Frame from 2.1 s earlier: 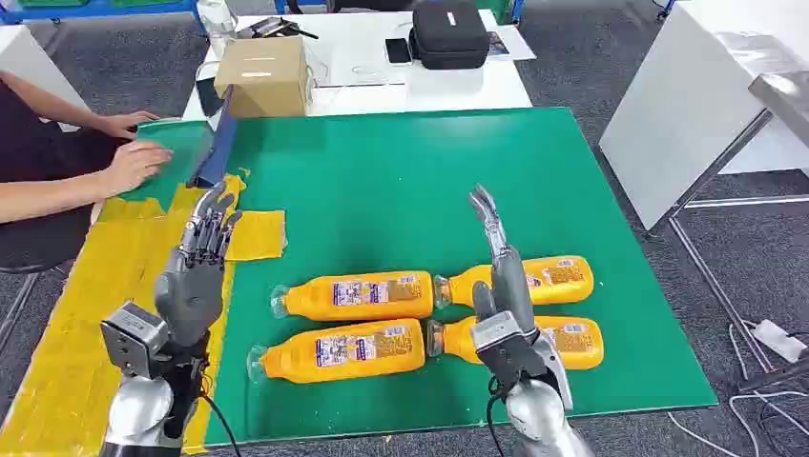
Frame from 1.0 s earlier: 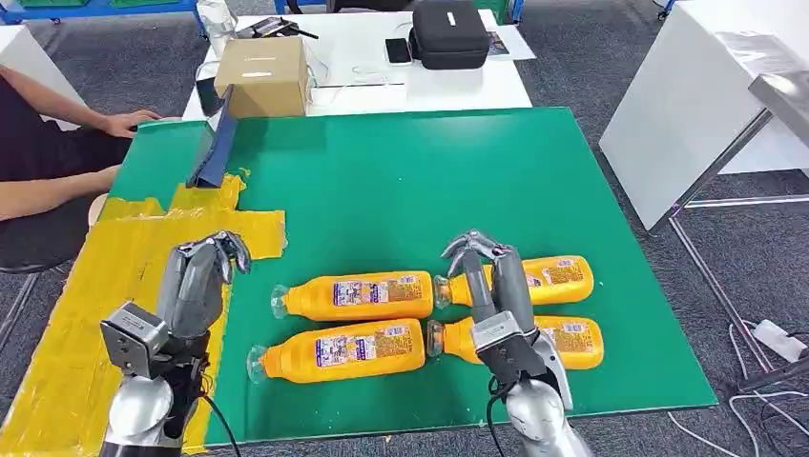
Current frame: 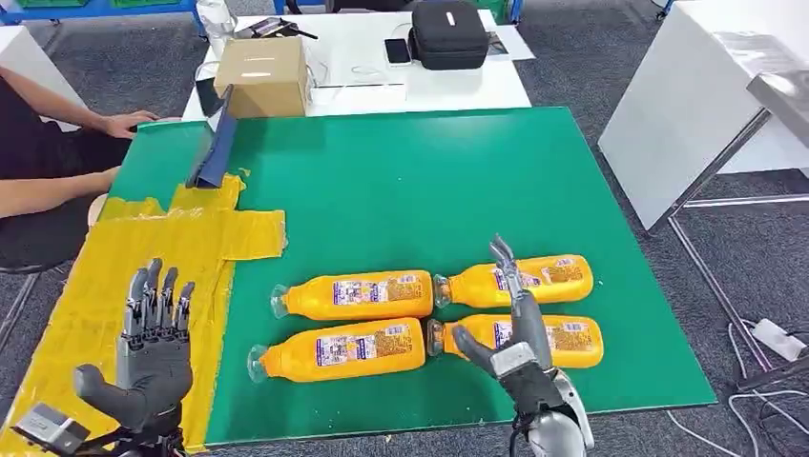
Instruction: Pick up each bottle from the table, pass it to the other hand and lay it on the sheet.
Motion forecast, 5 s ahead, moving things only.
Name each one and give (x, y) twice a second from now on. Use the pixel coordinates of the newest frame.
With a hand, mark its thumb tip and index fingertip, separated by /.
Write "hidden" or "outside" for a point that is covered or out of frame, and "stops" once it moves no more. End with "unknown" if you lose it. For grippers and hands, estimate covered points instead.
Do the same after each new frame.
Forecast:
orange detergent bottle: (341, 352) (341, 352) (341, 352) (341, 352) (341, 352) (332, 355) (327, 348) (327, 333) (325, 322) (327, 311) (293, 338)
orange detergent bottle: (520, 341) (520, 341) (520, 341) (520, 341) (520, 341) (508, 336) (503, 337) (503, 344) (498, 346) (488, 327) (488, 331)
left robot hand: (83, 375)/(139, 270) (92, 366)/(145, 266) (87, 370)/(140, 274) (79, 378)/(135, 281) (76, 379)/(133, 283) (81, 372)/(136, 280) (71, 370)/(122, 280) (73, 379)/(100, 286) (123, 394)/(107, 293) (204, 384)/(174, 292) (214, 403)/(197, 298)
right robot hand: (458, 331)/(493, 246) (363, 372)/(367, 282) (362, 409)/(345, 326) (383, 394)/(369, 316) (383, 393)/(374, 317) (374, 382)/(362, 320) (371, 370)/(359, 318) (369, 373)/(365, 314) (358, 395)/(369, 319) (360, 388)/(375, 309) (332, 412)/(336, 331)

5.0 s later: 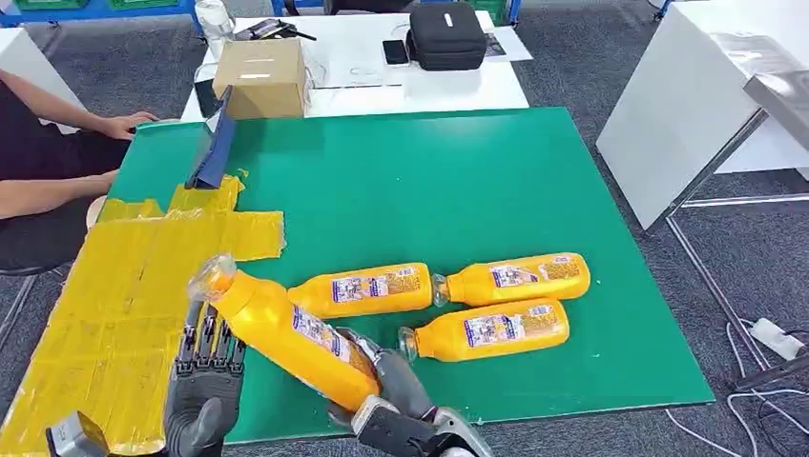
orange detergent bottle: (293, 338) (280, 347) (266, 356) (248, 362) (210, 353) (188, 348) (191, 348) (194, 348) (188, 341) (167, 323) (98, 289)
orange detergent bottle: (355, 290) (355, 290) (355, 290) (355, 290) (355, 290) (356, 290) (356, 290) (357, 290) (360, 289) (364, 287) (356, 235)
left robot hand: (214, 403)/(197, 298) (238, 399)/(221, 304) (263, 395)/(244, 311) (276, 391)/(259, 315) (238, 381)/(238, 310) (216, 376)/(230, 308) (218, 380)/(243, 310) (221, 383)/(256, 313) (220, 372)/(262, 301) (212, 338)/(258, 266) (126, 335)/(191, 258)
right robot hand: (332, 412)/(336, 331) (332, 412)/(329, 331) (332, 413)/(323, 331) (341, 401)/(330, 318) (390, 335)/(393, 256) (417, 299)/(425, 224) (410, 307)/(411, 237) (404, 315)/(397, 250) (402, 318)/(393, 259) (408, 316)/(406, 264) (397, 284)/(403, 228)
human hand on the left: (119, 170)/(125, 177) (119, 170)/(125, 177) (119, 170)/(125, 177) (119, 169)/(125, 177) (119, 169)/(125, 177) (115, 176)/(122, 184) (106, 192)/(115, 203) (97, 208)/(107, 221) (94, 252)/(109, 247) (101, 338)/(126, 284) (91, 247)/(80, 278)

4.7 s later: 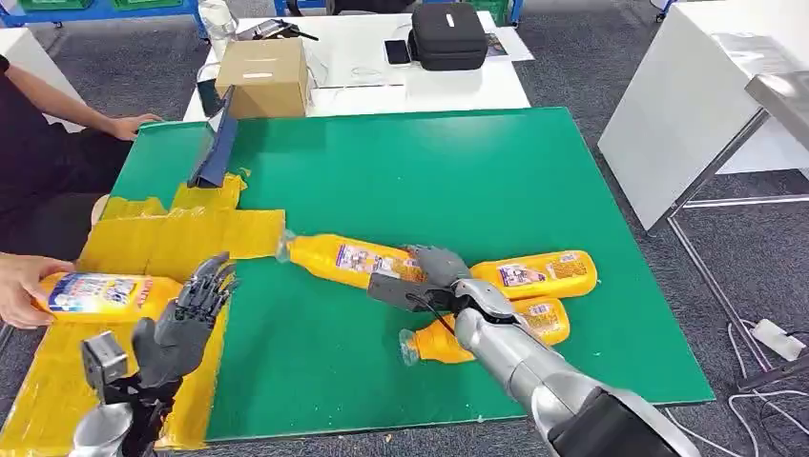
orange detergent bottle: (119, 298) (83, 283) (103, 203) (123, 122) (149, 60) (199, 68) (249, 76) (269, 80) (269, 80) (271, 82) (273, 86)
orange detergent bottle: (360, 264) (354, 216) (296, 256) (238, 296) (192, 330) (193, 337) (193, 344) (195, 338) (205, 339) (199, 340) (187, 333)
left robot hand: (145, 323)/(226, 254) (114, 342)/(168, 260) (142, 358)/(173, 269) (171, 375)/(178, 277) (197, 386)/(185, 286) (213, 378)/(202, 295) (230, 370)/(218, 303) (228, 366)/(220, 297) (231, 370)/(233, 300) (228, 367)/(231, 301) (215, 364)/(211, 297)
right robot hand: (402, 298)/(402, 249) (394, 274)/(404, 215) (352, 309)/(355, 246) (309, 343)/(305, 278) (274, 371)/(265, 302) (271, 369)/(265, 297) (269, 368)/(265, 292) (314, 328)/(322, 240) (359, 299)/(376, 203) (401, 315)/(407, 223) (459, 335)/(446, 255)
human hand on the left: (72, 266)/(53, 316) (104, 234)/(97, 254) (96, 162)/(94, 165) (87, 91)/(91, 76) (82, 41)/(90, 16) (86, 78)/(96, 73) (89, 115)/(102, 129) (108, 154)/(116, 167) (121, 165)/(125, 173) (126, 163)/(128, 172) (129, 166)/(131, 175)

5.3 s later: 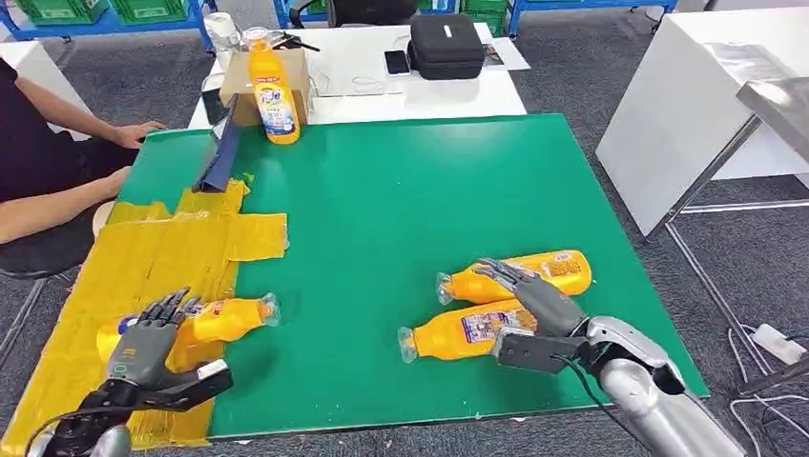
orange detergent bottle: (186, 329) (188, 340) (190, 341) (190, 341) (162, 342) (90, 342) (51, 307) (36, 248) (21, 189) (146, 125) (247, 91)
orange detergent bottle: (488, 331) (488, 331) (488, 331) (487, 329) (478, 321) (455, 307) (411, 303) (352, 306) (292, 309) (272, 324) (267, 337)
left robot hand: (209, 367)/(198, 299) (185, 364)/(203, 293) (165, 353)/(200, 281) (158, 346)/(198, 277) (155, 338)/(201, 272) (149, 324)/(203, 265) (173, 327)/(209, 264) (218, 342)/(217, 265) (263, 357)/(226, 267) (274, 353)/(245, 252) (276, 348)/(260, 251)
right robot hand: (498, 338)/(475, 269) (517, 340)/(499, 276) (518, 339)/(501, 280) (508, 343)/(492, 286) (492, 344)/(476, 287) (466, 335)/(454, 280) (415, 337)/(414, 281) (349, 346)/(363, 286) (283, 354)/(311, 292) (262, 370)/(291, 304) (257, 380)/(284, 313)
human hand on the left: (130, 168)/(131, 175) (118, 148)/(123, 162) (100, 189)/(107, 210) (118, 288)/(114, 314) (129, 313)/(112, 346) (66, 316)/(45, 364) outside outside outside outside (212, 80)/(225, 99)

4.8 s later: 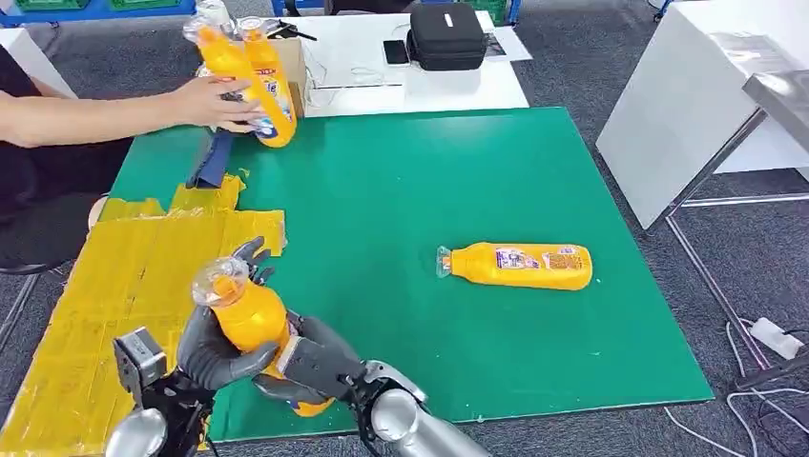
orange detergent bottle: (243, 86) (253, 98) (259, 106) (259, 106) (260, 106) (261, 105) stops
orange detergent bottle: (265, 336) (269, 338) (273, 342) (258, 344) (229, 340) (222, 336) (214, 333) (209, 316) (224, 303) (225, 302) (134, 303)
left robot hand: (276, 347)/(258, 240) (276, 350)/(264, 268) (275, 360)/(273, 290) (268, 367)/(268, 300) (260, 360)/(252, 306) (255, 362)/(264, 312) (250, 364)/(276, 317) (253, 352)/(273, 296) (278, 355)/(285, 285) (227, 314)/(257, 244) (207, 285)/(252, 215)
right robot hand: (257, 380)/(283, 312) (258, 380)/(285, 314) (263, 387)/(289, 317) (330, 373)/(350, 295) (441, 327)/(457, 250) (486, 306)/(508, 227) (532, 284)/(560, 205) (527, 273)/(549, 198) (526, 279)/(539, 212) (529, 289)/(530, 228) (539, 290)/(528, 242)
human hand on the left: (245, 83)/(259, 104) (163, 75)/(174, 92) (114, 113)/(122, 125) (118, 173)/(122, 181) (122, 169)/(125, 177) (122, 170)/(125, 177) (123, 170)/(125, 178) (122, 162)/(123, 172) (105, 136)/(104, 153) (171, 238)/(159, 272) (83, 276)/(75, 309)

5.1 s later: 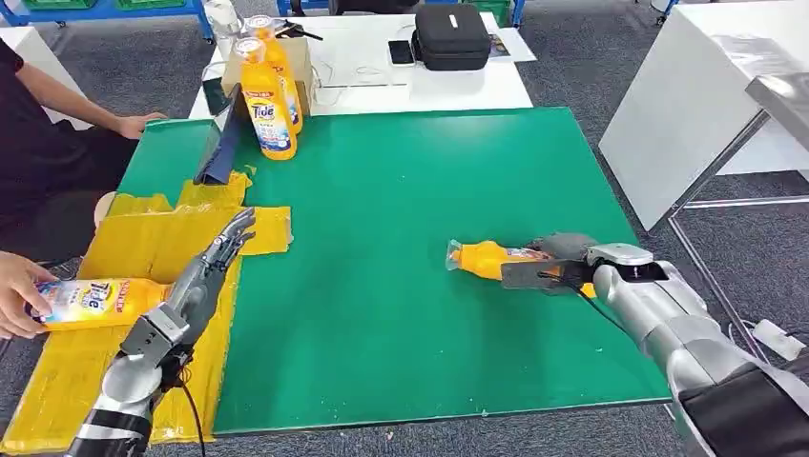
orange detergent bottle: (111, 303) (62, 309) (93, 303) (176, 288) (259, 273) (248, 293) (250, 303) (260, 308) (220, 303) (197, 327) (216, 330)
orange detergent bottle: (527, 268) (541, 286) (488, 288) (391, 280) (295, 272) (248, 293) (250, 303) (260, 308) (220, 303) (197, 327) (216, 330)
left robot hand: (206, 280)/(253, 210) (211, 264)/(257, 196) (220, 273)/(250, 203) (233, 298)/(236, 225) (245, 323)/(222, 246) (268, 326)/(250, 223) (266, 337)/(261, 248) (263, 350)/(268, 259) (254, 328)/(230, 263) (238, 343)/(248, 287) (269, 348)/(263, 278)
right robot hand: (541, 289)/(528, 245) (557, 308)/(543, 260) (504, 318)/(494, 263) (403, 322)/(403, 258) (303, 326)/(311, 253) (253, 352)/(272, 277) (248, 362)/(272, 288) (254, 367)/(288, 293) (410, 348)/(425, 275) (521, 306)/(517, 239) (514, 293)/(506, 232)
human hand on the left: (57, 279)/(51, 311) (79, 276)/(83, 313) (123, 235)/(133, 269) (183, 167)/(195, 193) (242, 99)/(257, 117) (217, 118)/(234, 132) (201, 149)/(223, 165) (196, 153)/(221, 164) (197, 153)/(221, 163) (195, 151)/(219, 164) (182, 164)/(206, 168)

